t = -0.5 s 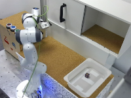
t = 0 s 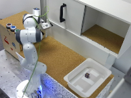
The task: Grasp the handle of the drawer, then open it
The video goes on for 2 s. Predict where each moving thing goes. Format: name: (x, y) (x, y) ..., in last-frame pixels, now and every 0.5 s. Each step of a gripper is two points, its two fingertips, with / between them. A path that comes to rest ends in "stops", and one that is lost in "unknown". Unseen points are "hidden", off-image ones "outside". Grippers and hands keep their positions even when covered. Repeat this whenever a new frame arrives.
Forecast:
wooden drawer with black handle: (32, 37) (34, 38) (37, 40) (39, 41) (40, 42)
gripper: (38, 33)/(38, 33) (40, 35)/(40, 35) (43, 38)/(43, 38) (46, 39)/(46, 39) (48, 39)/(48, 39)

